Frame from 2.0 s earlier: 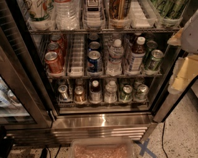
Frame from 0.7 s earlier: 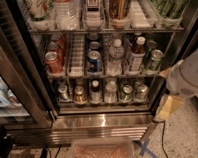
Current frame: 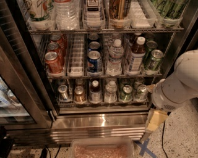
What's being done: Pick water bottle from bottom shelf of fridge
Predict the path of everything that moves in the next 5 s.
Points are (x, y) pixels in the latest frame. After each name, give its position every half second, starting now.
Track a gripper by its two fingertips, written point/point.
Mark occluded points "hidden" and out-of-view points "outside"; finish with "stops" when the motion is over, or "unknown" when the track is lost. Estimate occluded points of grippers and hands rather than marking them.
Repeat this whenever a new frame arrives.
robot gripper: (146, 131)/(147, 87) (136, 136)/(139, 97) (125, 136)/(134, 98) (119, 132)/(130, 96) (115, 131)/(128, 96) (116, 131)/(129, 96) (115, 130)/(129, 97) (113, 128)/(128, 97) (111, 127)/(127, 97) (108, 126)/(126, 98) (105, 122)/(124, 97)

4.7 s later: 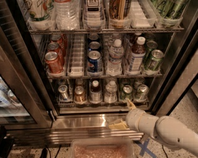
robot gripper: (107, 126)/(126, 98) (104, 120)/(123, 97) (101, 114)/(119, 95) (101, 113)/(119, 95) (99, 115)/(122, 94) (99, 116)/(123, 94) (99, 116)/(125, 95) (99, 114)/(126, 94) (99, 113)/(126, 94) (101, 107)/(121, 94) (102, 104)/(120, 93)

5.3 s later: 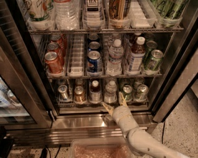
robot gripper: (102, 103)/(120, 92) (102, 101)/(119, 92) (102, 100)/(119, 92) (102, 98)/(119, 91) (103, 97)/(118, 91) (103, 95)/(118, 90) (103, 93)/(118, 89) (103, 92)/(118, 88) (103, 92)/(117, 88) stops

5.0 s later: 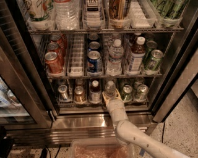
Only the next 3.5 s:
clear water bottle: (110, 91) (112, 90) (117, 91) (120, 93) (118, 93) (116, 95) (117, 100) (116, 109)
clear water bottle: (110, 85) (110, 85) (111, 87) (111, 90) stops
robot gripper: (103, 92)/(116, 89) (104, 90)/(118, 88) (109, 92)/(124, 90) (112, 94)/(127, 92) (109, 96)/(125, 93) (107, 100)/(123, 95) (109, 106)/(124, 100) (108, 116)/(124, 107)

